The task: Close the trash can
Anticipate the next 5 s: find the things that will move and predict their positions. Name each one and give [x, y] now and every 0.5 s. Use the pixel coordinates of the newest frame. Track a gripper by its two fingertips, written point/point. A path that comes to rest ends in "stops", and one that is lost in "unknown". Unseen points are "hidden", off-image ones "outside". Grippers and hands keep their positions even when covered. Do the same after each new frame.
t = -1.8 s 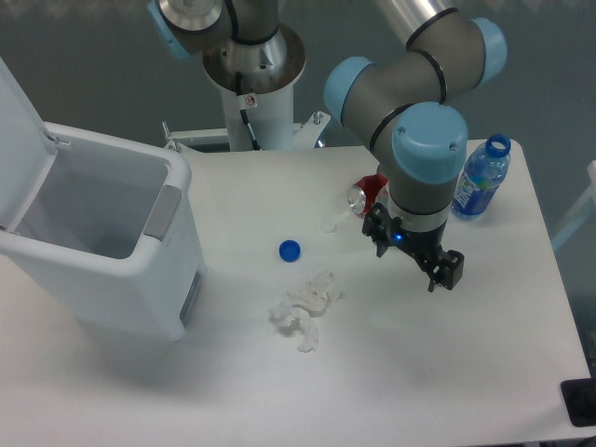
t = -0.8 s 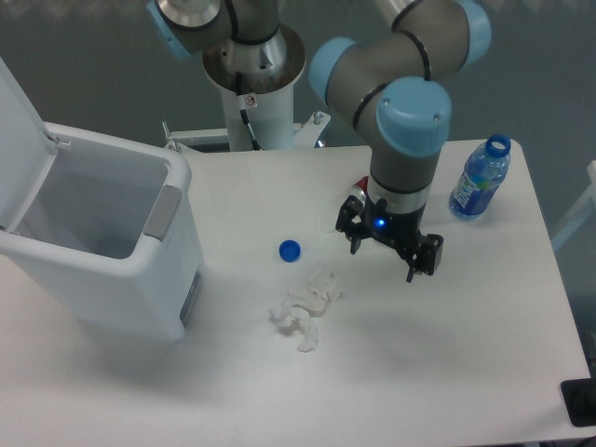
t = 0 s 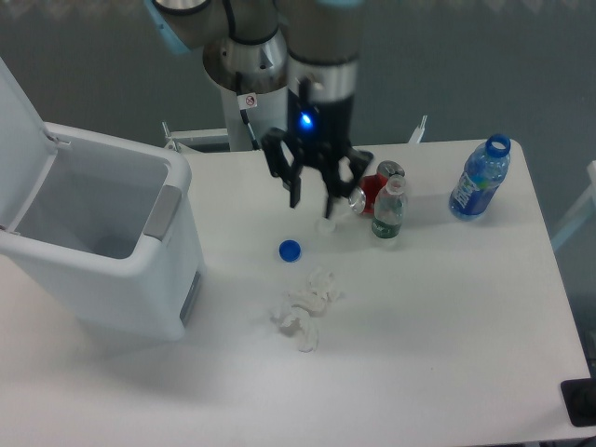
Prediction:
white trash can lid: [13, 147] [13, 147] [13, 147] [13, 147] [13, 147] [13, 147] [13, 147] [14, 145] [16, 144] [20, 147] [27, 152]
gripper: [319, 209]/[300, 204] [222, 163]/[222, 163] [143, 136]/[143, 136] [48, 85]/[48, 85] outside outside outside outside outside outside [24, 105]/[24, 105]

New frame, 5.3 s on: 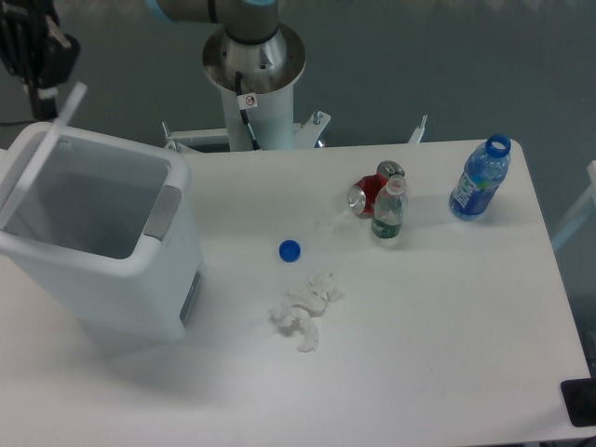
white trash can lid: [35, 158] [50, 169] [56, 175] [59, 177] [60, 179] [60, 179] [55, 176] [21, 148] [11, 149] stops
gripper: [47, 120]/[47, 120] [84, 150]/[84, 150] [105, 163]/[105, 163] [121, 174]/[121, 174] [121, 177]/[121, 177] [124, 178]/[124, 178] [136, 189]/[136, 189] [147, 191]/[147, 191] [137, 165]/[137, 165] outside outside

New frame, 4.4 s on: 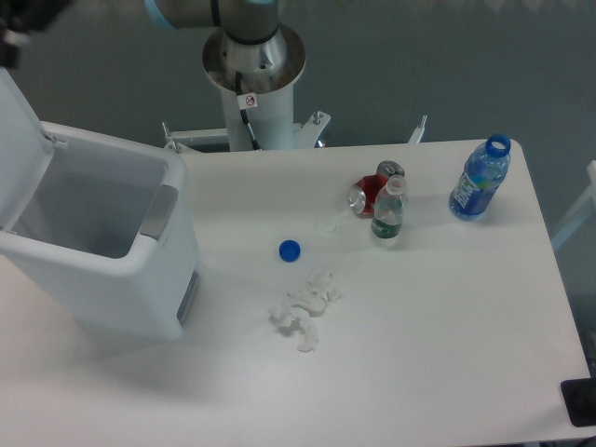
white trash can lid: [11, 149] [11, 149] [11, 149] [11, 149] [14, 145] [19, 147] [35, 159] [54, 172] [68, 184] [73, 189] [76, 193]
gripper: outside outside outside outside outside outside [42, 136]/[42, 136] [90, 160]/[90, 160] [116, 199]/[116, 199] [119, 204]/[119, 204] [127, 207]/[127, 207]

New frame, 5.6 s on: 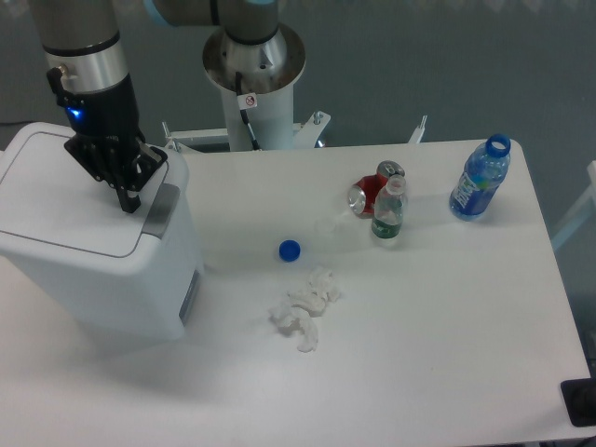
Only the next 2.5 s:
gripper: [132, 208]/[132, 208] [136, 209]/[136, 209] [236, 213]/[171, 201] [367, 258]/[300, 250] [417, 293]/[358, 276] [440, 295]/[387, 272]

